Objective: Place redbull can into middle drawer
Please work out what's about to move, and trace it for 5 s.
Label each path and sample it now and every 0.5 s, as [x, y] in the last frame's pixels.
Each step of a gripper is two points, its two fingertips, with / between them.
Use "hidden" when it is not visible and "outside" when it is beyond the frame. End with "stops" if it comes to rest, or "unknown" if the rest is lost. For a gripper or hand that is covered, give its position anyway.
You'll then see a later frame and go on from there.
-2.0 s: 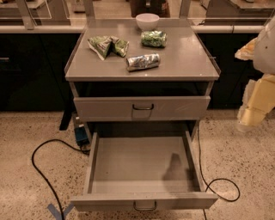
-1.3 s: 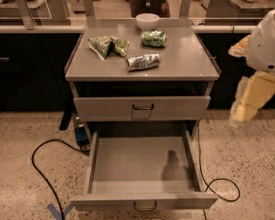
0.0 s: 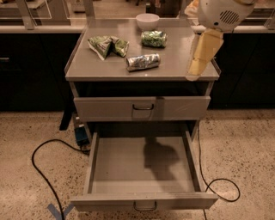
robot gripper with yellow fingers: [192, 79]/[186, 12] [188, 73]/[182, 9] [179, 68]/[174, 12] [168, 63]/[163, 17] [164, 62]/[159, 18] [154, 67]/[147, 26] [143, 73]/[134, 33] [139, 76]/[131, 39] [137, 78]/[131, 46] [135, 77]/[131, 52] [134, 73]/[130, 52]

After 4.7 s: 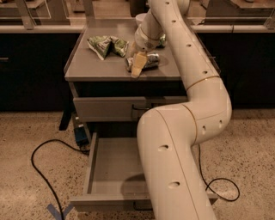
silver Red Bull can: [142, 62] [145, 58] [147, 53] [140, 59] [143, 59] [149, 59] [152, 75] [151, 97] [152, 104] [152, 117] [153, 131]
robot gripper with yellow fingers: [135, 76]/[130, 55] [133, 71]/[130, 51] [132, 66]/[130, 48] [125, 71]/[123, 51] [128, 71]/[126, 51] [133, 71]/[132, 49] [134, 87]/[133, 65] [133, 109]/[133, 89] [135, 115]/[134, 95] [136, 127]/[135, 109] [137, 141]/[137, 123]

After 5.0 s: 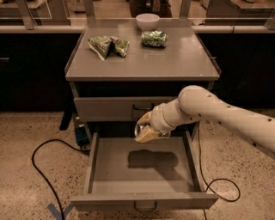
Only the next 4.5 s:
silver Red Bull can: [153, 131] [152, 137] [153, 148] [154, 159] [154, 165] [153, 169] [153, 173] stops
robot gripper with yellow fingers: [137, 141]/[137, 123] [137, 146]/[137, 130] [139, 157]/[139, 141] [140, 167]/[140, 151] [141, 172]/[141, 157] [140, 176]/[141, 161] [140, 180]/[140, 166] [140, 183]/[140, 168] [139, 182]/[140, 167] [139, 182]/[139, 165]

